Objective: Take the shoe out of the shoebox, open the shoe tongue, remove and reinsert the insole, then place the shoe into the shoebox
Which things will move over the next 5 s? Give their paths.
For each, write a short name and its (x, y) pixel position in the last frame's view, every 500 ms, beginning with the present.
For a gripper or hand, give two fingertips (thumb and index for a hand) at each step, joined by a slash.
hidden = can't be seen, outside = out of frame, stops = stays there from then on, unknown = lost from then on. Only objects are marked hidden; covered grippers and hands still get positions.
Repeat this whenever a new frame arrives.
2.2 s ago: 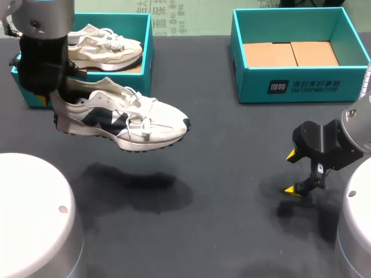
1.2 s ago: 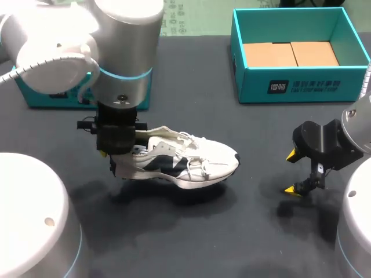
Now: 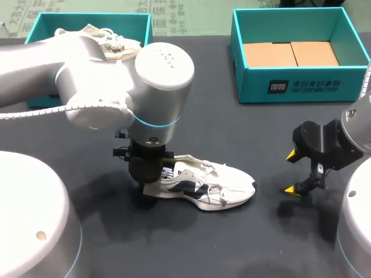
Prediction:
robot's left gripper: (142, 173)/(136, 173) (147, 176)/(139, 175) (162, 168)/(130, 169) (146, 152)/(111, 165) (124, 147)/(91, 166) (107, 147)/(80, 174) (100, 146)/(82, 177) (104, 159)/(89, 190) (99, 162)/(84, 190) (96, 166)/(85, 194) (100, 165)/(90, 192)

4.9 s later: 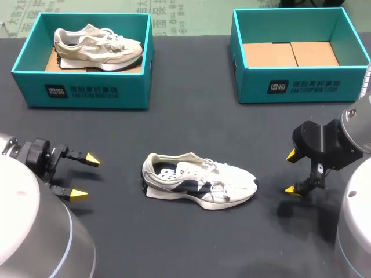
hand on the left: outside outside outside outside outside outside outside (281, 29)/(278, 46) (284, 25)/(285, 37) (287, 21)/(291, 28) (289, 21)/(293, 28)
hand on the right: outside outside outside outside outside outside outside (315, 25)/(322, 44) (318, 25)/(321, 41) (321, 26)/(320, 37) (321, 27)/(320, 37)
robot's left gripper: (98, 166)/(88, 193) (112, 161)/(104, 188) (123, 160)/(117, 186) (134, 159)/(128, 185) (145, 159)/(139, 184) (153, 162)/(147, 186) (158, 163)/(153, 187) (164, 163)/(159, 188) (171, 164)/(165, 189) (171, 166)/(166, 189) (170, 168)/(166, 191)

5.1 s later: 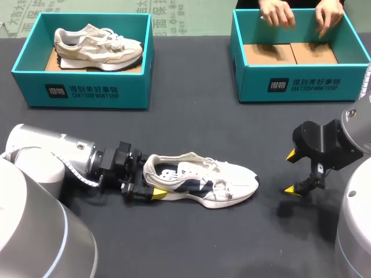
hand on the left: (289, 21)/(293, 28) (287, 21)/(290, 27) (286, 21)/(290, 27) (286, 21)/(289, 27) (285, 24)/(287, 32) (282, 35)/(278, 49) outside outside outside outside outside
hand on the right: (321, 27)/(320, 38) (320, 28)/(319, 38) (323, 27)/(331, 38) (320, 25)/(318, 34) (319, 25)/(318, 34) outside outside outside outside outside outside
robot's right gripper: (289, 192)/(290, 163) (289, 192)/(290, 163) (289, 192)/(290, 163) (287, 190)/(290, 161) (251, 173)/(268, 153) (231, 164)/(258, 150) (207, 163)/(242, 160) (200, 163)/(236, 162) (181, 171)/(215, 170) (178, 169)/(212, 167) (169, 166)/(202, 162)

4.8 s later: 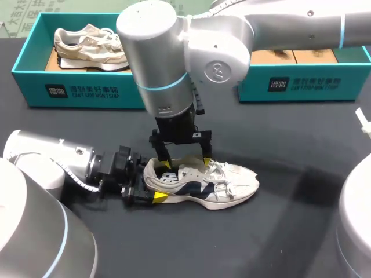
robot's right gripper: (172, 165)/(204, 163) (170, 169)/(202, 164) (174, 175)/(205, 168) (179, 182)/(209, 173) (191, 178)/(213, 172) (200, 173)/(215, 169) (209, 169)/(212, 169) (220, 164)/(222, 163) (237, 162)/(239, 162) (250, 165)/(252, 165) (250, 170)/(256, 171)

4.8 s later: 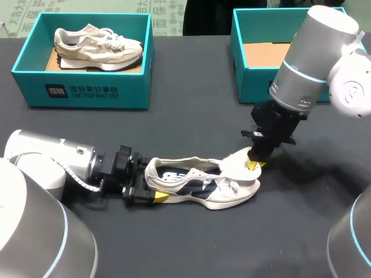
robot's right gripper: (250, 168)/(252, 169) (251, 168)/(268, 172) (258, 148)/(279, 149) (242, 126)/(254, 122) (223, 123)/(224, 122) (202, 134)/(202, 133) (190, 140)/(191, 139) (176, 158)/(176, 157) (176, 161)/(177, 160) (172, 172)/(172, 171) (171, 176)/(171, 175)

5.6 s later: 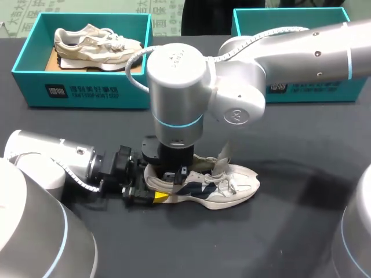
black insole with blue edge: (200, 184) (200, 184) (200, 184) (200, 184) (199, 184) (200, 185) (200, 186) (201, 185) (203, 180) (191, 175) (183, 173)
robot's right gripper: (181, 180)/(181, 179) (191, 177)/(191, 175) (193, 177)/(193, 168) (192, 184)/(193, 174) (190, 184)/(192, 177) (190, 184)/(191, 179) (191, 187)/(192, 186) (193, 179)/(194, 178) (200, 171)/(199, 169) (189, 165)/(188, 163) (175, 164)/(174, 162)

